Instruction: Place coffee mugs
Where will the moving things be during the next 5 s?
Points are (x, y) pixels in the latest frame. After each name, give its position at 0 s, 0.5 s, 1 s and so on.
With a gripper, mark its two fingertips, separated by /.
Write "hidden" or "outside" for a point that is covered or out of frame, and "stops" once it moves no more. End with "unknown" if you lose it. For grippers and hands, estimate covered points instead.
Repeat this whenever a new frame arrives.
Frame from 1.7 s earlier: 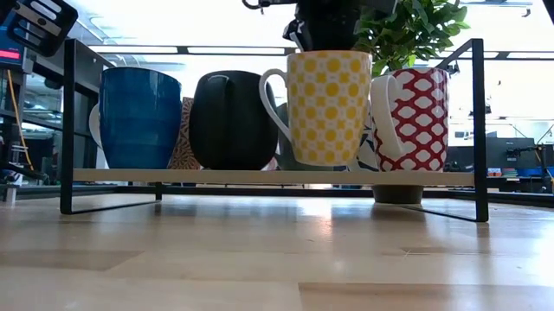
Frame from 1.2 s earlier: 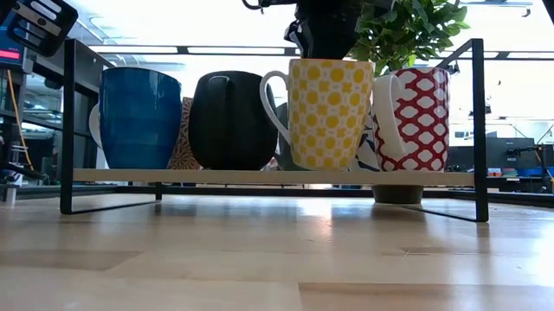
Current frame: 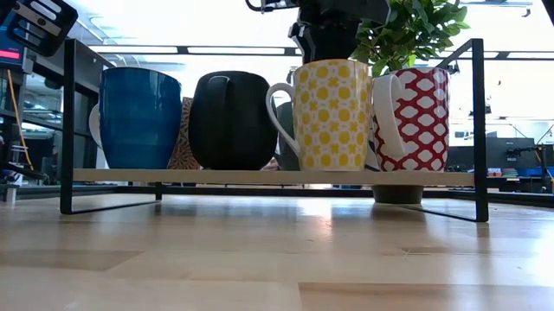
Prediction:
red and white patterned mug: (410, 119) (410, 119) (410, 119) (410, 119) (410, 119) (410, 119) (410, 119) (410, 120) (417, 120) (435, 120) (439, 120)
left gripper: (68, 33)/(57, 45) (68, 33)/(57, 45) (67, 34)/(57, 46) (65, 39)/(54, 52) (62, 45)/(52, 59) stops
right gripper: (325, 98)/(329, 102) (324, 94)/(328, 103) (323, 92)/(328, 104) outside outside outside (335, 21)/(368, 17) (354, 36)/(382, 42) (387, 46)/(406, 62) (421, 33)/(431, 49) (428, 23)/(437, 40)

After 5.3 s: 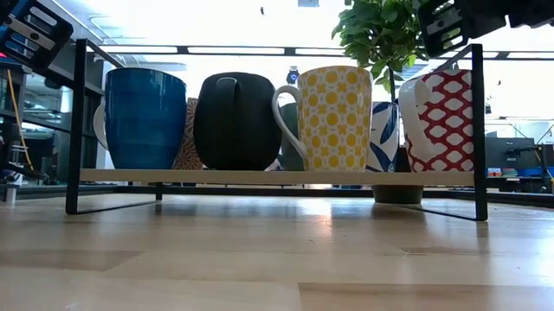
right gripper: (421, 26)/(429, 43) (421, 12)/(428, 24) (423, 23)/(430, 27) (427, 41)/(430, 41) (430, 69)/(430, 71) (430, 82)/(427, 85) (422, 74)/(419, 75) (414, 66)/(411, 65) (412, 65)/(409, 63) (420, 90)/(416, 91) (415, 92)/(411, 92)

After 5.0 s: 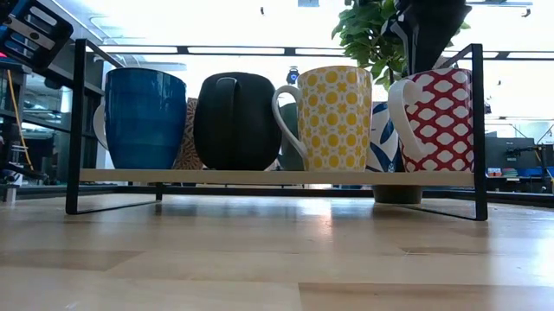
red and white patterned mug: (435, 120) (435, 120) (430, 119) (430, 119) (427, 119) (422, 118) stops
right gripper: (415, 92)/(411, 92) (412, 86)/(408, 88) (401, 83)/(397, 86) (405, 88)/(400, 91) (404, 92)/(398, 94) (399, 96)/(392, 98) (391, 74)/(386, 73) (386, 56)/(382, 54) outside (410, 93)/(421, 105) (436, 101)/(445, 112)

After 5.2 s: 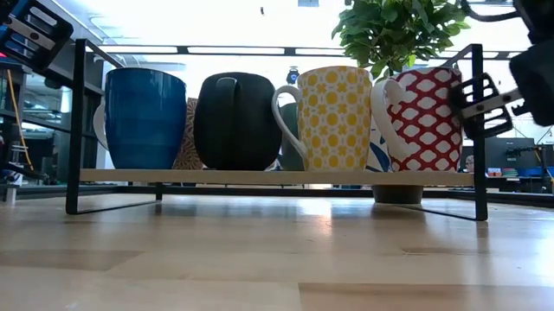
right gripper: (453, 105)/(461, 116) (484, 117)/(490, 125) (491, 117)/(497, 126) (487, 116)/(492, 124) (478, 113)/(483, 121) (478, 110)/(467, 116) (463, 92)/(466, 107) (460, 71)/(467, 94) (460, 63)/(467, 89) stops

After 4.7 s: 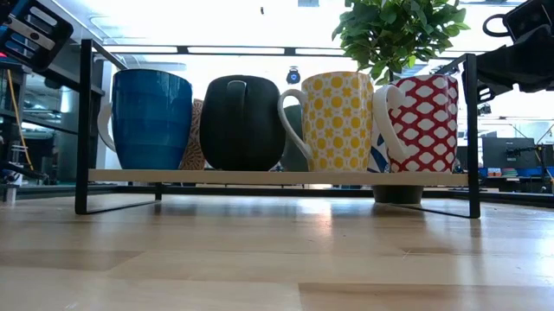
left gripper: (62, 45)/(52, 59) (62, 45)/(52, 59) outside outside outside (108, 0)/(122, 22) (114, 3)/(120, 33) (121, 6)/(116, 48) (126, 32)/(118, 73) (129, 56)/(121, 92) (129, 56)/(121, 92)

